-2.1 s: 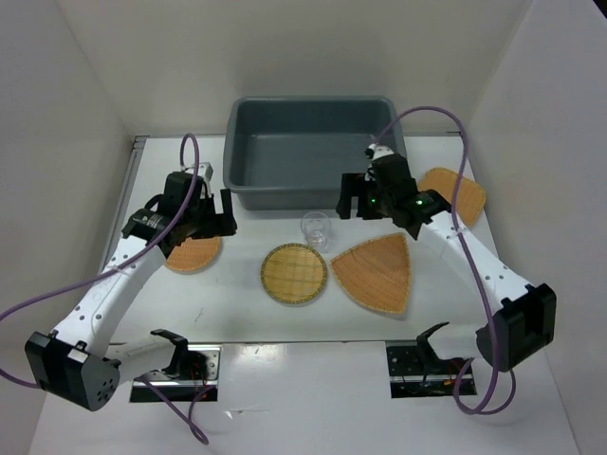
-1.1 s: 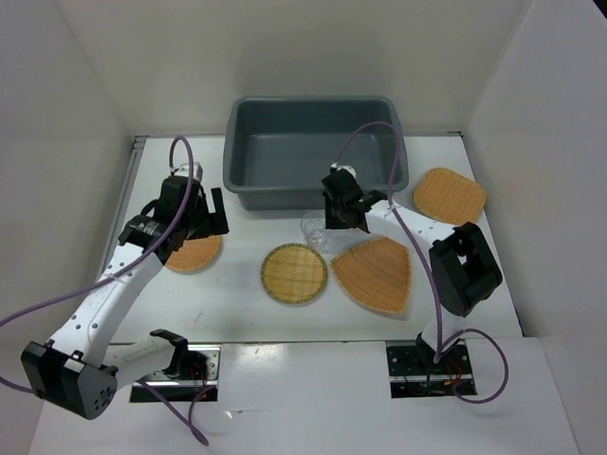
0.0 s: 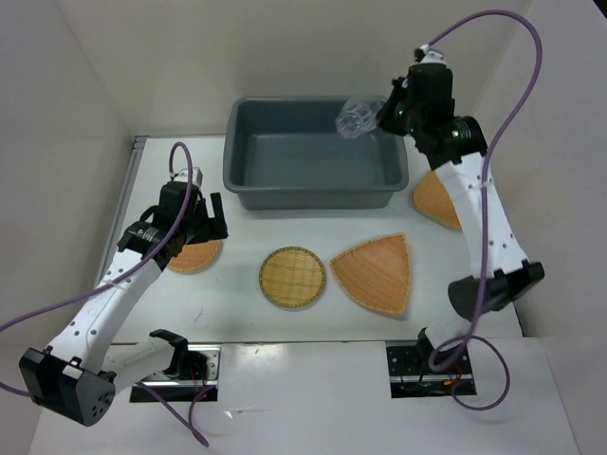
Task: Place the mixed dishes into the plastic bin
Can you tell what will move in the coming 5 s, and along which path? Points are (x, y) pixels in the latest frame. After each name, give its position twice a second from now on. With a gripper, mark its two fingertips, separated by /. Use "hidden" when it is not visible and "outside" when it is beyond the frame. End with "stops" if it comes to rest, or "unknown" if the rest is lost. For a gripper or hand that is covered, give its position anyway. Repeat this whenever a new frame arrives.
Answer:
clear plastic cup: (359, 117) (364, 147) (365, 166) (363, 172) stops
fan-shaped woven tray: (376, 273) (376, 273) (376, 273) (376, 273) (376, 273) (376, 273) (376, 273) (376, 273) (368, 274) (355, 270) (350, 266)
robot's left gripper: (194, 230)/(225, 226) (193, 231)/(225, 227) (192, 233)/(225, 229) (194, 234)/(227, 230) (212, 240)/(242, 237) (223, 246)/(250, 243) stops
robot's right gripper: (377, 116)/(377, 116) (375, 162)/(375, 162) (376, 172)/(378, 172) (373, 148)/(395, 153) (398, 192)/(422, 201) (400, 237)/(422, 247) (398, 252)/(419, 262) (396, 257)/(417, 267) (384, 267)/(399, 278) (371, 276)/(382, 285) (365, 273)/(366, 274)

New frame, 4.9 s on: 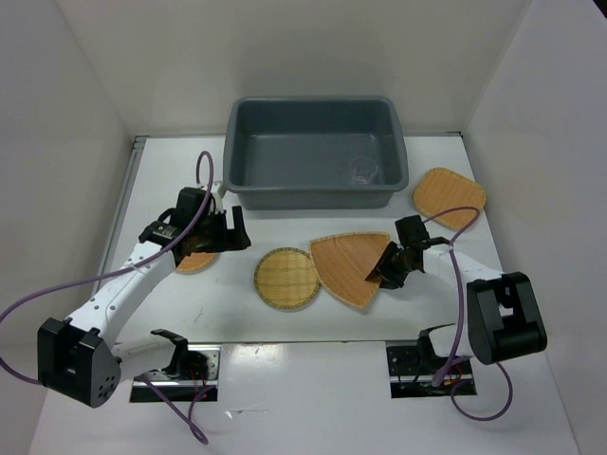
fan-shaped woven tray: (352, 266) (347, 265) (327, 238) (300, 181) (296, 142) (294, 154) stops
round green-rimmed bamboo plate: (286, 278) (278, 281) (252, 292) (227, 303) stops
robot's left gripper: (221, 245)/(250, 243) (222, 246)/(250, 243) (212, 245)/(242, 241) (205, 235)/(236, 230) (206, 235)/(237, 230) (206, 234)/(237, 229) (206, 232)/(237, 226) (207, 230)/(238, 224) (210, 233)/(240, 228) (211, 234)/(241, 229) (216, 234)/(245, 229)
robot's right gripper: (368, 279)/(375, 285) (370, 266)/(370, 266) (351, 276)/(351, 276) (327, 187)/(327, 187) (317, 151)/(317, 151) (312, 164)/(320, 166) (318, 150)/(339, 155) (475, 135)/(492, 153) (449, 182)/(463, 195) (436, 154)/(439, 157) (453, 158)/(453, 158)

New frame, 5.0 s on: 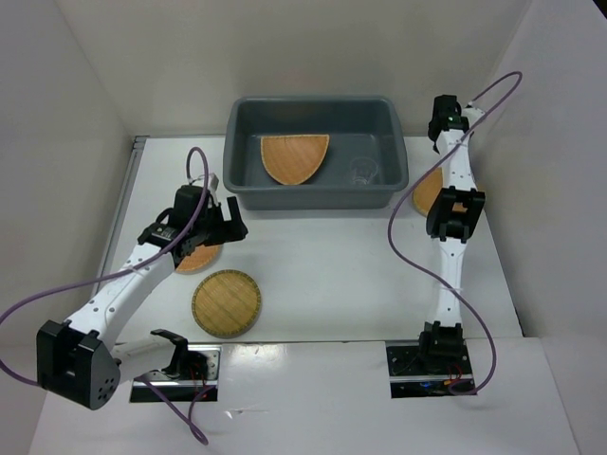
clear plastic cup: (363, 172) (363, 172) (363, 172) (362, 172) (358, 172) (350, 173) (331, 169) stops
fan-shaped woven tray: (294, 157) (294, 157) (294, 157) (294, 157) (290, 157) (283, 157) (265, 157) stops
rounded square woven tray: (450, 198) (452, 197) (452, 197) (443, 206) (418, 229) (383, 256) (353, 272) (353, 272) (349, 272) stops
grey plastic bin: (316, 152) (316, 152) (316, 152) (315, 152) (308, 152) (297, 152) (275, 152) stops
robot's right gripper: (453, 160)/(453, 160) (455, 176)/(455, 176) (458, 195)/(458, 195) (439, 212)/(439, 212) (425, 231)/(425, 231) (384, 260)/(384, 260) (344, 253)/(358, 257) (375, 235)/(391, 242) (381, 254)/(396, 262) (381, 248)/(395, 257) (375, 248)/(387, 256)

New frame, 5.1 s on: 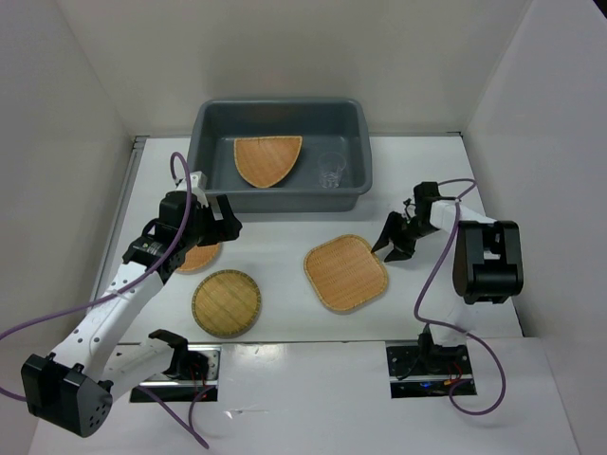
rounded square woven tray: (346, 273) (340, 272) (317, 261) (327, 257) (331, 263) stops
robot's left gripper: (210, 229)/(240, 224) (210, 229)/(240, 224) (209, 229)/(239, 224) (209, 229)/(239, 223) (222, 231)/(250, 227) (250, 236)/(252, 236) (254, 249)/(254, 249) (265, 255)/(265, 255) (276, 254)/(276, 254) (291, 248)/(291, 248) (290, 248)/(290, 248)
robot's right gripper: (372, 251)/(384, 259) (364, 259)/(373, 266) (348, 272)/(348, 272) (356, 264)/(357, 265) (360, 272)/(361, 272) (357, 270)/(358, 271) (357, 276)/(358, 277) (355, 276)/(356, 277) (354, 276)/(355, 277) (354, 276)/(355, 277) (351, 269)/(358, 274)

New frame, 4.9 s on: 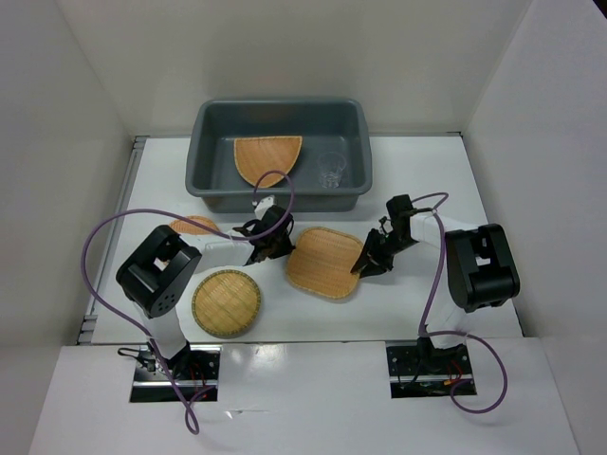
rounded square woven tray: (326, 263) (326, 262) (323, 260) (318, 257) (314, 254) (323, 261) (317, 249) (288, 156) (278, 142) (277, 154) (280, 157)
robot's left gripper: (290, 248)/(290, 248) (289, 247)/(289, 247) (288, 247)/(288, 247) (283, 244)/(283, 244) (266, 241)/(283, 236) (278, 230)/(307, 229) (271, 184)/(302, 187) (240, 179)/(275, 180) (234, 208)/(267, 209) (236, 212)/(269, 210) (237, 220)/(269, 218)
robot's right gripper: (352, 271)/(357, 275) (350, 269)/(356, 274) (346, 267)/(352, 273) (338, 268)/(342, 273) (335, 263)/(336, 264) (343, 266)/(345, 267) (341, 259)/(342, 260) (309, 151)/(310, 152) (294, 146)/(295, 146) (291, 158)/(293, 159) (290, 153)/(304, 160)

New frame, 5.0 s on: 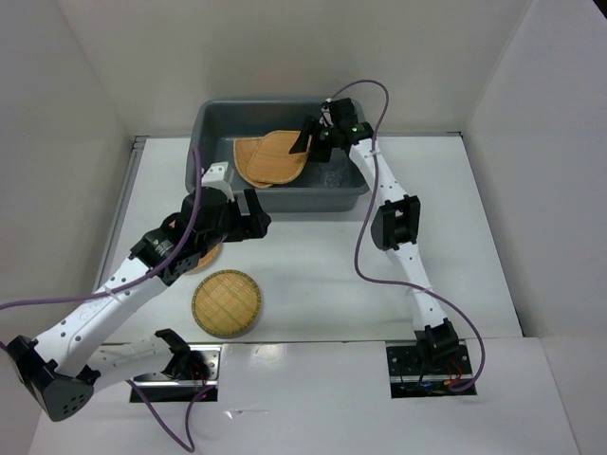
round orange woven plate: (191, 244) (191, 244) (191, 244) (191, 244) (191, 244) (190, 243) (190, 242) (192, 239) (187, 248) (217, 216) (249, 160)
robot's left gripper: (237, 220)/(269, 218) (236, 222)/(268, 220) (171, 242)/(193, 220) (172, 294)/(182, 267) (178, 282)/(184, 256) (182, 273)/(184, 257) (184, 271)/(185, 260) (181, 260)/(181, 258) (169, 262)/(169, 262) (198, 235)/(198, 235) (221, 169)/(221, 169)
robot's right gripper: (290, 153)/(304, 160) (297, 140)/(315, 145) (311, 126)/(336, 129) (318, 172)/(342, 174) (323, 175)/(347, 176) (323, 177)/(348, 178) (323, 178)/(347, 180) (325, 181)/(349, 182) (325, 181)/(350, 183) (326, 182)/(351, 183) (330, 176)/(358, 178)

